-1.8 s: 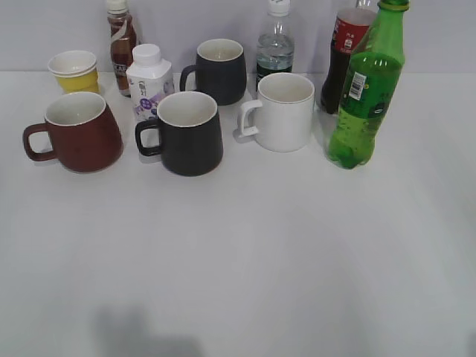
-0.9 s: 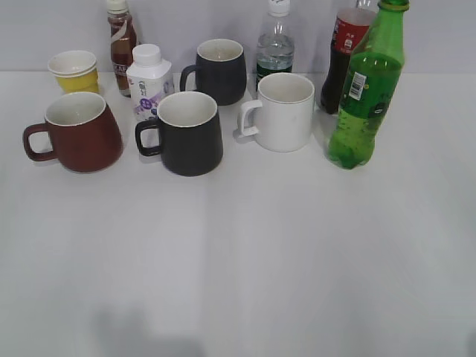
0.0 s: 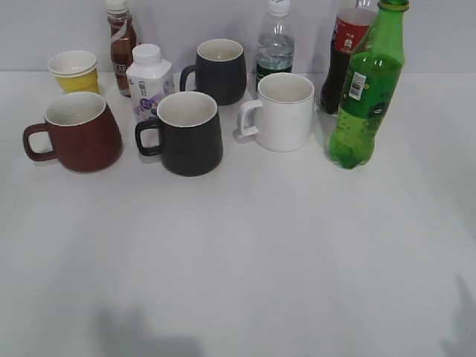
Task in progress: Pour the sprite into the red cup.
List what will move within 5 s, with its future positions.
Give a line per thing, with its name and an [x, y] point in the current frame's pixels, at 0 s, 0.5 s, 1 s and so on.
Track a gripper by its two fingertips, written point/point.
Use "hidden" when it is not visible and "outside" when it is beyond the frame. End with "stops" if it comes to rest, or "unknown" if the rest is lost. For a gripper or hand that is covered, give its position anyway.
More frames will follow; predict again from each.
dark red mug: [80, 132] [80, 132] [80, 132] [80, 132] [80, 132] [77, 126] [64, 113] [50, 109] [38, 105] [98, 148] [140, 184]
green Sprite bottle: [369, 88] [369, 88] [369, 88] [369, 88] [369, 88] [369, 88] [369, 88] [369, 88] [369, 88] [370, 88] [379, 83]
robot's left gripper: outside outside outside [13, 151]/[32, 152] [22, 145]/[40, 145] [45, 122]/[59, 123] [42, 120]/[46, 120] [16, 89]/[20, 90] outside [70, 107]/[75, 110] [122, 144]/[126, 147]
robot's right gripper: outside outside outside outside outside outside outside [384, 119]/[435, 102] [353, 113]/[399, 104] [332, 109]/[372, 102] [347, 99]/[376, 97]

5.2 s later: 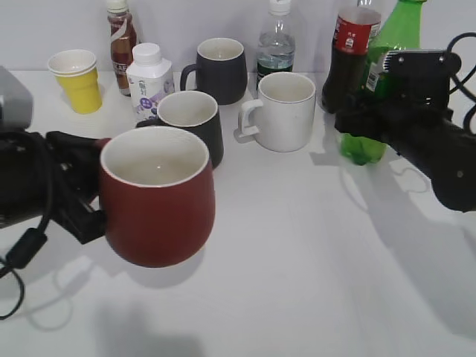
dark red mug: [154, 196] [195, 181] [225, 155] [233, 175] [230, 173] [220, 167] [222, 166] [224, 177] [226, 182] [227, 186] [227, 186]
green Sprite bottle: [382, 82] [376, 19] [346, 9] [318, 30] [306, 50] [303, 59] [303, 68] [301, 73] stops
robot's left gripper: [133, 150]/[137, 153] [172, 148]/[175, 150] [205, 125]/[208, 127] [216, 140]/[219, 143] [214, 138]/[216, 141] [199, 128]/[202, 131] [205, 125]/[207, 128] [209, 131]/[211, 134] [212, 131]/[215, 135] [215, 135]/[218, 138] [215, 135]/[218, 139]
robot's right gripper: [349, 98]/[379, 95] [338, 41]/[370, 20] [311, 45]/[338, 18] [293, 63]/[310, 26] [296, 64]/[308, 25] [299, 67]/[307, 29] [301, 69]/[306, 31] [302, 68]/[305, 31] [301, 62]/[302, 25] stops

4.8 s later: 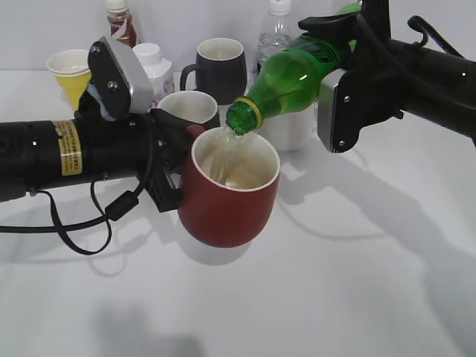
dark red mug: [227, 186] [227, 187] [227, 187] [227, 187] [226, 178] [198, 130] [103, 66] [41, 71] [55, 93] [71, 115] [80, 126]
green Sprite bottle: [300, 71] [300, 70] [300, 70] [301, 69] [305, 61] [325, 31] [368, 3] [390, 20] [394, 35] [398, 50] [399, 54]
robot's left gripper: [215, 135]/[218, 138] [215, 135]/[218, 139] [215, 135]/[218, 139] [215, 135]/[218, 139] [215, 132]/[218, 136] [189, 94]/[192, 97] [73, 36]/[77, 38] [3, 55]/[7, 56] [26, 94]/[30, 95] [42, 109]/[46, 110] [53, 113]/[57, 114]
robot's right gripper: [303, 60]/[304, 23] [303, 59]/[304, 22] [303, 59]/[303, 22] [303, 58]/[304, 21] [305, 69]/[309, 32] [304, 62]/[324, 28] [336, 6]/outside [358, 30]/[390, 29] [368, 62]/[400, 60] [364, 70]/[396, 68] [364, 71]/[395, 69]

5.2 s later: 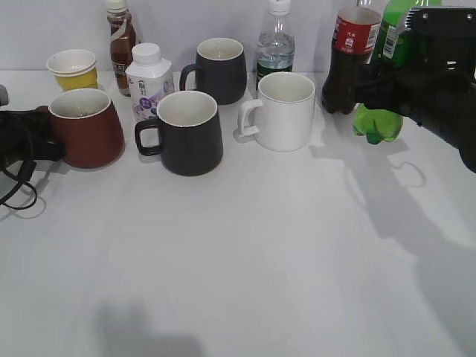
green Sprite bottle: [399, 54] [399, 54] [398, 57] [393, 63] [385, 74] [376, 85] stops
robot's left gripper: [54, 113]/[57, 114] [52, 110]/[65, 114] [44, 123]/[66, 128] [25, 129]/[52, 134] [14, 137]/[42, 143] [12, 116]/[40, 121] outside/[16, 100] outside/[11, 129] outside outside outside
robot's right gripper: [364, 71]/[395, 69] [364, 71]/[395, 69] [364, 71]/[395, 69] [361, 81]/[391, 79] [346, 91]/[375, 86] [341, 102]/[369, 97] [337, 102]/[380, 95] [351, 138]/[395, 131] [371, 204]/[415, 198] [438, 284]/outside outside

